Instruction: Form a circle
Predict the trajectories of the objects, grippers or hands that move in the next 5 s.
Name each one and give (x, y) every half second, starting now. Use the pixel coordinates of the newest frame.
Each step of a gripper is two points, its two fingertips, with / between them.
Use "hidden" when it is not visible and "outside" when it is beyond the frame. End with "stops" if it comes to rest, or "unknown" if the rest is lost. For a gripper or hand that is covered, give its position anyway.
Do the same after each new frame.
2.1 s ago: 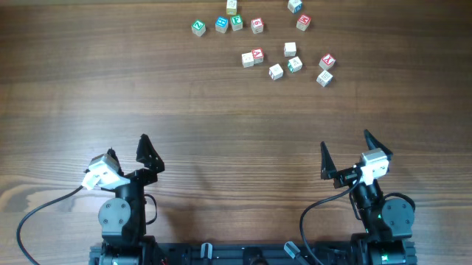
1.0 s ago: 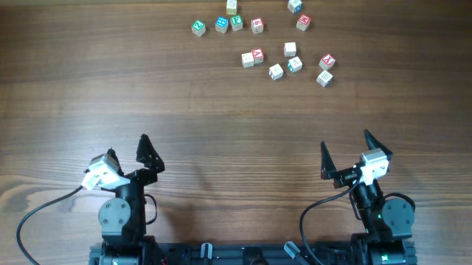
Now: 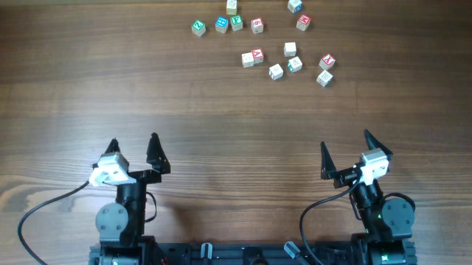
robot's left gripper: (116, 140)/(153, 134) (107, 122)/(148, 117) (101, 64)/(143, 54) (119, 15)/(160, 12) (213, 5)/(252, 13) outside/(256, 4) (217, 25)/(251, 38) (231, 38)/(256, 56) (234, 46)/(256, 66) (245, 60)/(248, 63) (265, 57)/(269, 61)

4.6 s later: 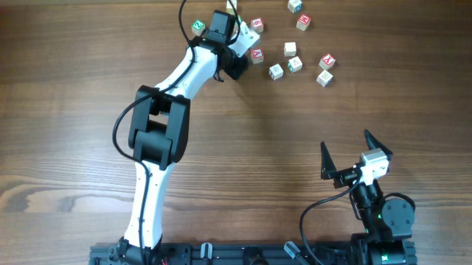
white block with red side: hidden hidden (314, 91) (325, 98) (335, 106) (345, 115) (345, 120) stops
robot's left gripper: (242, 63)/(245, 66) (281, 66)/(284, 69) (307, 99)/(310, 103) (323, 99)/(326, 103) (337, 104)/(340, 108) (346, 119)/(349, 123) (343, 112)/(354, 131) (314, 78)/(335, 102) (236, 30)/(268, 43) (224, 39)/(257, 50) (220, 38)/(253, 49)
robot's right gripper: (324, 144)/(364, 131) (324, 144)/(364, 131) (324, 143)/(364, 131) (361, 132)/(402, 136) (419, 98)/(469, 120) (463, 66)/outside (410, 73)/(447, 89) (418, 49)/(448, 71) (330, 24)/(363, 29) (312, 55)/(340, 45) (318, 62)/(329, 57)

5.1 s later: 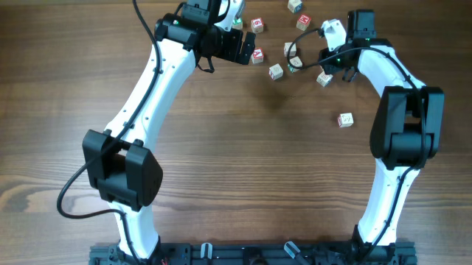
red letter block: hidden hidden (403, 99) hidden hidden (372, 121) stops
robot's left gripper: (220, 38)/(253, 49) (220, 35)/(254, 46) (222, 27)/(256, 38) (222, 27)/(256, 38) (213, 23)/(248, 34) (227, 12)/(260, 28) (276, 46)/(298, 67) (286, 54)/(303, 74) (290, 57)/(300, 70) (289, 56)/(296, 64) (291, 58)/(293, 60)
robot's right gripper: (321, 61)/(328, 58) (342, 52)/(351, 51) (402, 91)/(411, 94) (374, 112)/(382, 115) (362, 117)/(380, 124) (371, 99)/(403, 114) (384, 86)/(416, 105) (382, 91)/(414, 111) stops

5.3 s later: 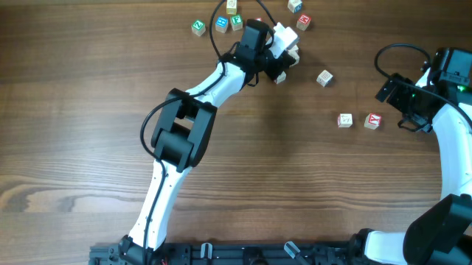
white block with green side: (292, 58) (290, 43) (315, 109) (333, 132) (345, 135) (343, 140) (337, 146) stops
robot's left gripper: (291, 56)/(293, 58) (288, 37)/(290, 40) (309, 104)/(311, 107) (331, 132)/(332, 136) (344, 132)/(345, 135) (344, 128)/(349, 143) (324, 112)/(338, 141) (222, 26)/(255, 41) (214, 27)/(246, 38) (198, 28)/(231, 37) (197, 28)/(230, 36)
robot's right gripper: (382, 92)/(413, 113) (391, 88)/(422, 111) (427, 67)/(457, 95) (427, 67)/(457, 95) (427, 67)/(457, 96) (426, 69)/(455, 97) (425, 70)/(453, 97) (388, 95)/(409, 114) (332, 96)/(360, 100) (333, 110)/(361, 113) (334, 119)/(354, 123)

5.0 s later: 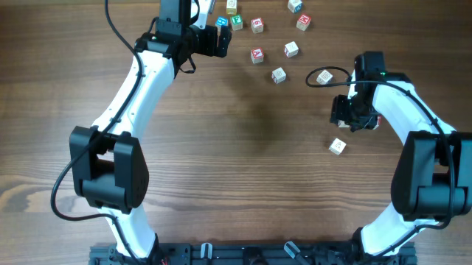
white block with red side: (345, 120) (345, 120) (346, 119) (347, 116) hidden (355, 110) stops
robot's right gripper: (334, 119)/(354, 123) (338, 120)/(351, 124) (342, 120)/(352, 124) (345, 111)/(354, 116) (355, 108)/(363, 114) (346, 105)/(365, 118) (343, 99)/(373, 119) (374, 105)/(385, 139) (386, 104)/(394, 134) (375, 112)/(382, 133) (377, 115)/(382, 128)

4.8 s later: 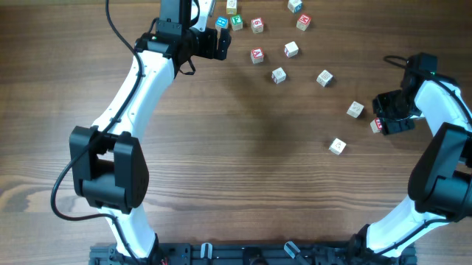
red letter block: (378, 125) (378, 124) (378, 119) (377, 115) (375, 113) stops
robot's right gripper: (377, 114)/(382, 130) (377, 116)/(381, 127) (379, 113)/(382, 123) (377, 109)/(380, 118) (374, 107)/(377, 116) (373, 105)/(376, 115) (371, 97)/(378, 123) (395, 98)/(399, 119) (383, 100)/(384, 100) (396, 94)/(396, 94) (406, 50)/(406, 50)

